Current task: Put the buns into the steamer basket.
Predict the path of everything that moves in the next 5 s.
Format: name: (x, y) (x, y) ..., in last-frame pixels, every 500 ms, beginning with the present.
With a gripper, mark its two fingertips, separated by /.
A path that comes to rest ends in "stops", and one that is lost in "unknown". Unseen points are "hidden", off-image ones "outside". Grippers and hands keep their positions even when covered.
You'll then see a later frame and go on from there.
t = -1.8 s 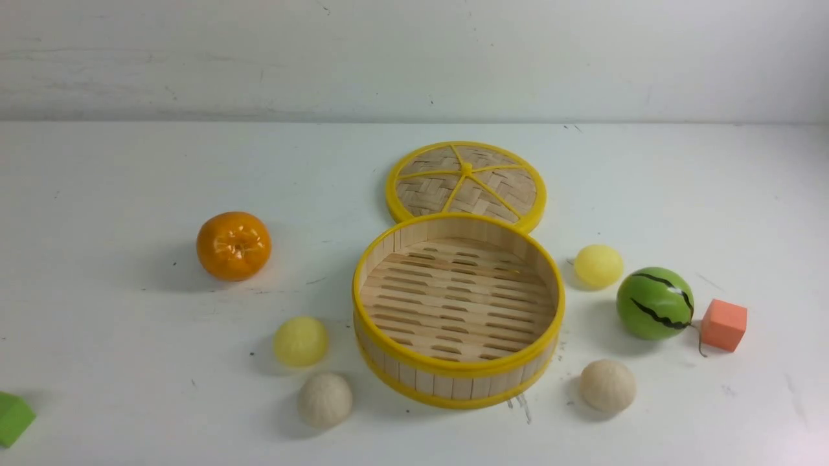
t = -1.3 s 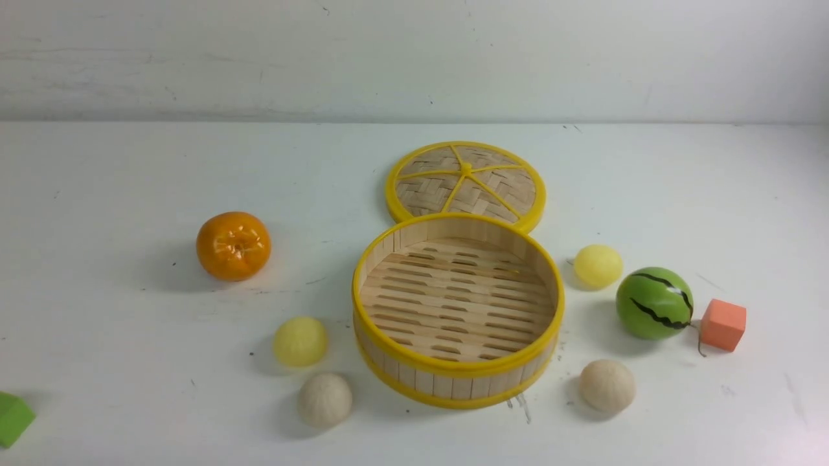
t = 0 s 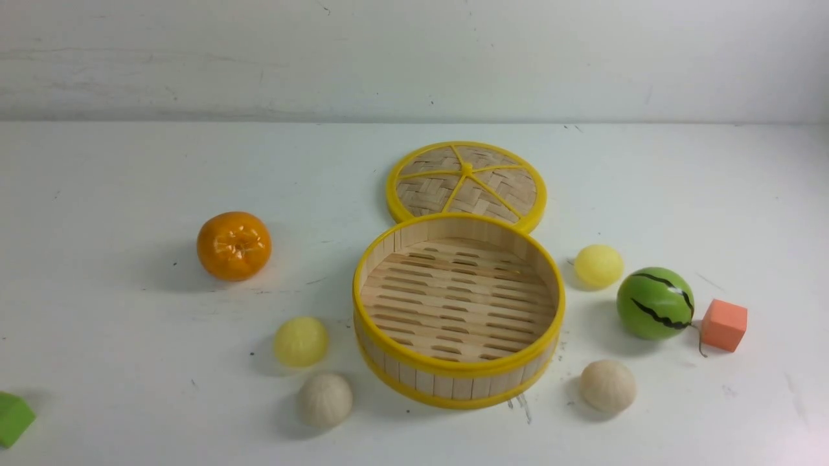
white bun: (325, 399) (325, 399) (325, 399) (325, 399) (326, 399) (340, 393) (404, 349) (443, 329) (444, 337) stops
robot's left gripper: outside (0, 451)/(0, 451) (264, 425)/(264, 425) (319, 381)/(326, 383) (319, 379)/(348, 388) (332, 389)/(340, 392) (405, 298)/(405, 298) (443, 323)/(456, 329) (320, 274)/(337, 280) (292, 325)/(307, 329) (297, 336)/(318, 342)

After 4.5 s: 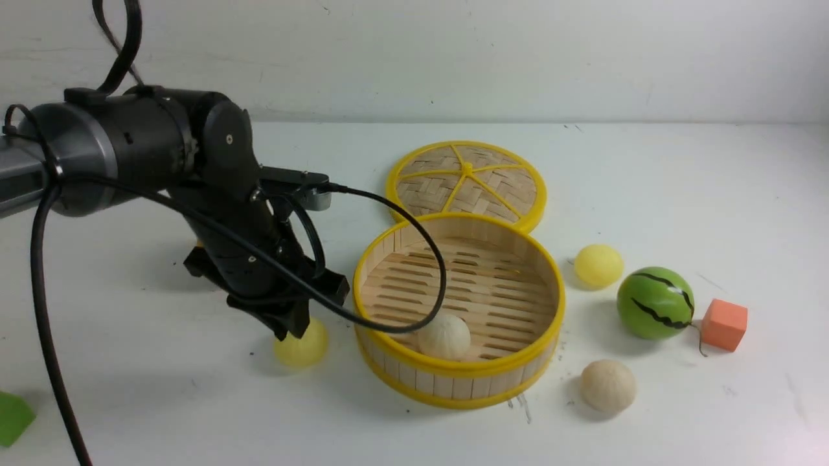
yellow bun: (301, 342) (301, 344) (348, 316) (395, 288) (404, 289) stops
robot's left gripper: (292, 325)/(307, 329) (297, 336)/(318, 342) (306, 314)/(306, 314) (408, 245)/(408, 245) (393, 268)/(423, 276) (398, 154)/(398, 154) (315, 297)/(315, 297) (189, 430)/(189, 430) outside outside outside

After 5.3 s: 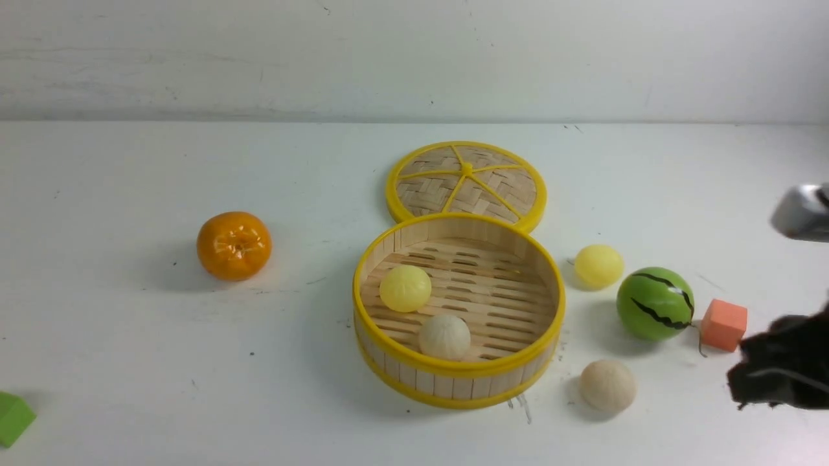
white bun: (606, 386) (607, 386) (607, 386) (609, 386) (627, 349) (568, 337) (509, 325) (497, 322) stops
robot's right gripper: (735, 387)/(765, 387) (597, 385)/(622, 382) (591, 373)/(615, 371) (592, 374)/(612, 371) (620, 339)/(621, 339) (513, 284)/(515, 283) (492, 267)/(538, 259) (601, 224)/(628, 226) (590, 245)/(614, 246) (591, 262)/(610, 262) (594, 260)/(618, 261)

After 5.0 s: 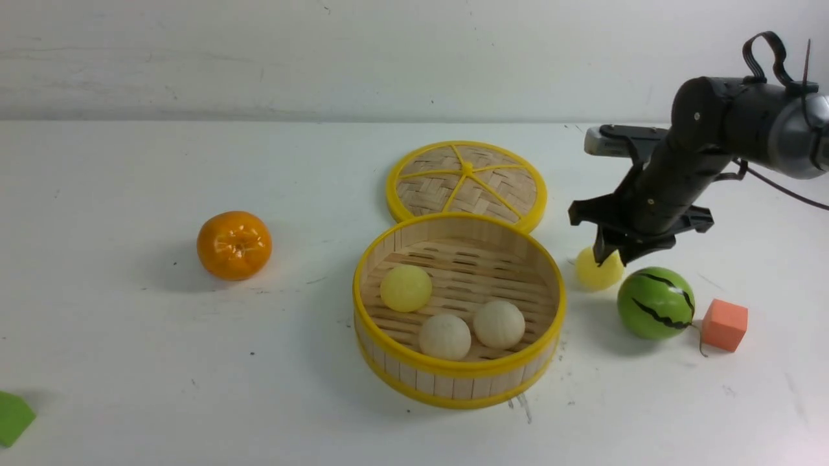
yellow bun: (598, 267) (600, 267) (570, 240) (518, 242) (465, 267) stops
robot's right gripper: (594, 260)/(618, 261) (587, 253)/(608, 254) (602, 247)/(603, 247) (488, 224)/(490, 224) (450, 243)/(479, 239) (597, 254)/(611, 253) (750, 425)/(750, 425) outside outside outside outside

